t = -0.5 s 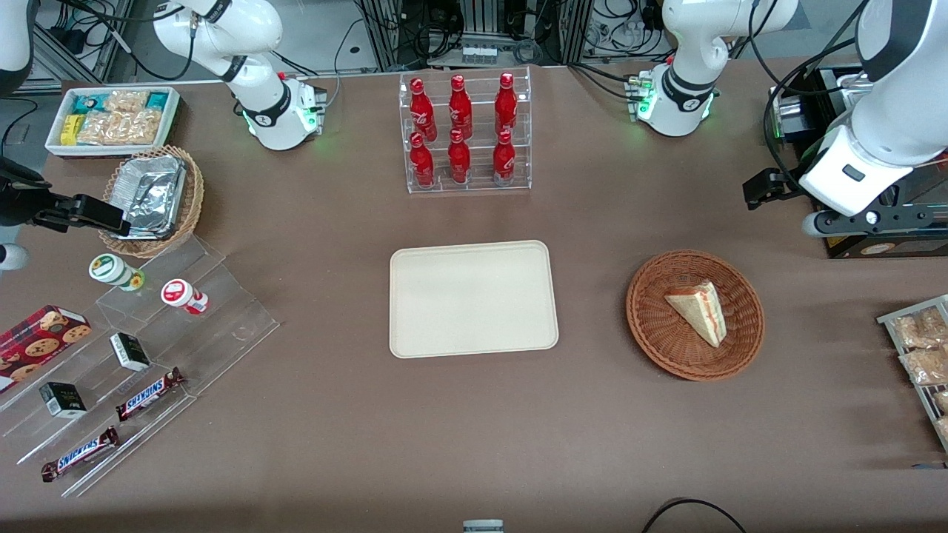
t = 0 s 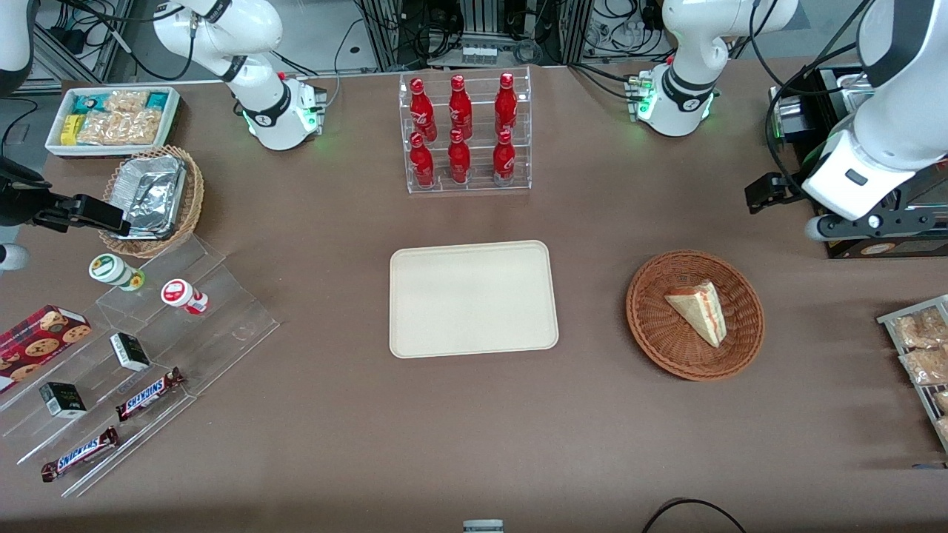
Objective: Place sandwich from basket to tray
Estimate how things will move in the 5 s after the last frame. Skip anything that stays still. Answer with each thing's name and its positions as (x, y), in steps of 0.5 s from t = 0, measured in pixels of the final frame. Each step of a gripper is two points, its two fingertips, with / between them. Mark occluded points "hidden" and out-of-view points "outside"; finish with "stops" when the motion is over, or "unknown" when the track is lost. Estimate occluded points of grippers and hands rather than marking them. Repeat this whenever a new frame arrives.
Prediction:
triangular sandwich: (699, 311) (699, 311) (699, 311) (699, 311) (699, 311) (699, 311) (699, 311) (699, 311) (685, 305) (670, 298) (623, 295)
gripper: (752, 208)/(812, 204) (724, 239)/(777, 237) (709, 269)/(758, 266) (697, 282)/(743, 280) (697, 293)/(736, 278) (693, 303)/(724, 280) (687, 307)/(716, 282) (689, 310)/(713, 289) (697, 303)/(703, 298) (698, 289)/(704, 285) (627, 274)/(634, 272)

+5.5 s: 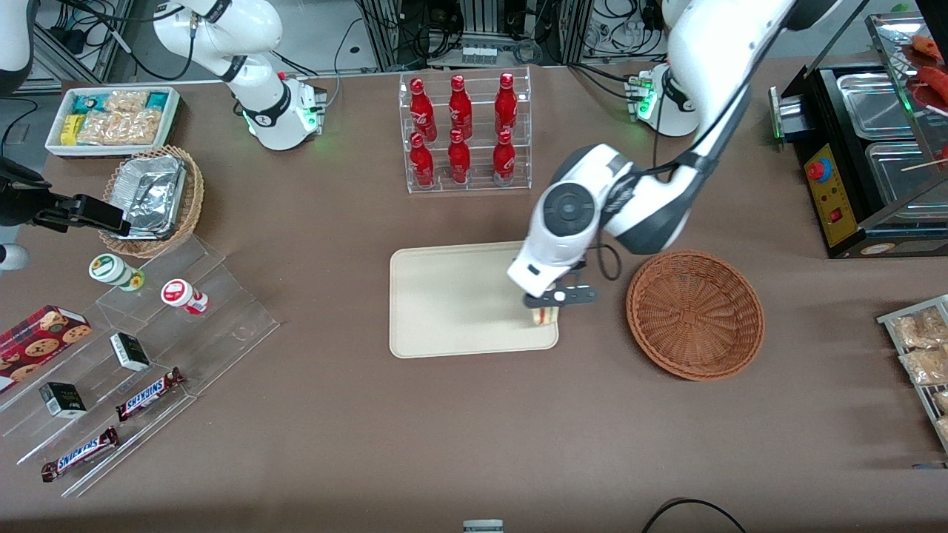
triangular sandwich: (541, 296) (510, 297) (479, 297) stops
gripper: (543, 274)/(549, 273) (491, 284)/(497, 283) (472, 282)/(478, 281) (470, 285)/(476, 283) (462, 288)/(483, 284) (452, 287)/(493, 278) (478, 279)/(524, 278) (558, 285)/(609, 286) (625, 269)/(678, 273) (665, 252)/(719, 258) (727, 213)/(785, 218)

